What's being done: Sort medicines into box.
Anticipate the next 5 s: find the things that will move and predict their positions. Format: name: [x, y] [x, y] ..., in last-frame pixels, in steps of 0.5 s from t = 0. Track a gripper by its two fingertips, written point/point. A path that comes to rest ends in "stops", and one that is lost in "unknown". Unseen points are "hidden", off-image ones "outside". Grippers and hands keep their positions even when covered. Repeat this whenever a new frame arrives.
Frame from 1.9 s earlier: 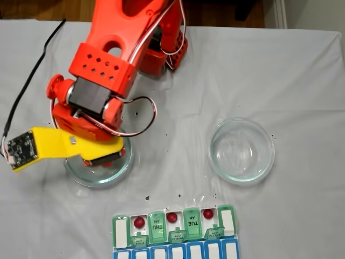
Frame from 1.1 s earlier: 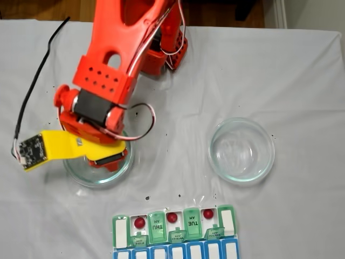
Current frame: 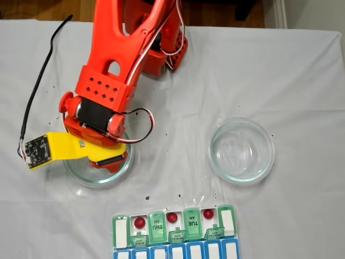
gripper: [110, 152]/[114, 167] [113, 154]/[117, 168] [121, 144]/[125, 156] [126, 136]/[131, 148] [129, 130]/[134, 142] [132, 127]/[134, 133] [127, 134]/[129, 141] [130, 167]/[132, 173] [192, 217]/[195, 223] [201, 198]/[205, 203] [204, 209]/[207, 214]

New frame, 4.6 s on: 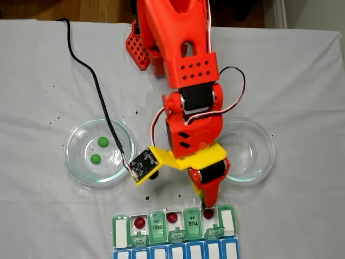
green round pill: [204, 197] [205, 204] [205, 212] [202, 209] hidden hidden hidden hidden [206, 207] hidden hidden
gripper: [203, 202]/[207, 207] [204, 210]/[207, 215] [199, 214]/[202, 219] [200, 213]/[203, 218] [210, 228]/[213, 233] [207, 220]/[210, 225] [206, 215]/[210, 220] [210, 210]/[213, 215] [206, 212]/[210, 217] [205, 214]/[209, 219] [208, 217]/[211, 221]

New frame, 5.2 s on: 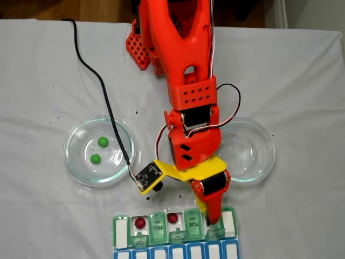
gripper: [207, 217]/[211, 221] [207, 218]/[213, 226] [206, 213]/[212, 221] [186, 190]/[186, 190] [131, 159]/[131, 159] [114, 144]/[115, 147] [106, 144]/[110, 156] [95, 134]/[104, 145] [96, 133]/[109, 146] [98, 135]/[112, 149] [101, 136]/[114, 149]

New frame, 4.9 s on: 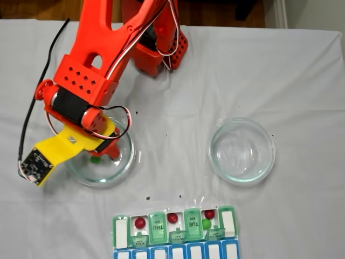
gripper: [100, 135]/[114, 149] [103, 138]/[117, 150] [100, 139]/[114, 152] [100, 140]/[114, 151] [100, 140]/[114, 150] [101, 138]/[108, 144] [100, 139]/[105, 143] [105, 156]/[109, 161] [138, 193]/[141, 199] [164, 211]/[166, 217] [167, 204]/[170, 209]

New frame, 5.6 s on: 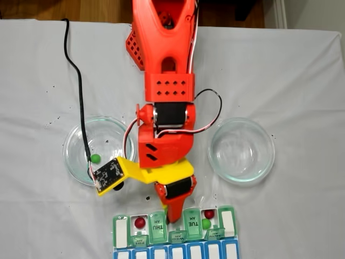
green round pill: [169, 212] hidden [170, 212] hidden hidden hidden [177, 226] stops
gripper: [167, 214]/[170, 220] [168, 222]/[170, 228] [168, 214]/[171, 220] [169, 220]/[171, 226] [171, 221]/[174, 226] [174, 220]/[183, 235] [169, 204]/[169, 205] [135, 181]/[135, 181] [97, 158]/[97, 158] [100, 150]/[105, 163] [98, 150]/[103, 164]

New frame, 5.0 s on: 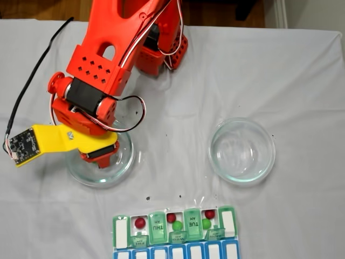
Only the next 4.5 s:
gripper: [98, 150]/[103, 164] [93, 153]/[100, 171] [90, 152]/[96, 168] [90, 154]/[96, 167] [89, 157]/[93, 167] [93, 151]/[97, 161] [95, 148]/[100, 159] [93, 151]/[98, 162] [90, 155]/[92, 160] [96, 151]/[98, 157]

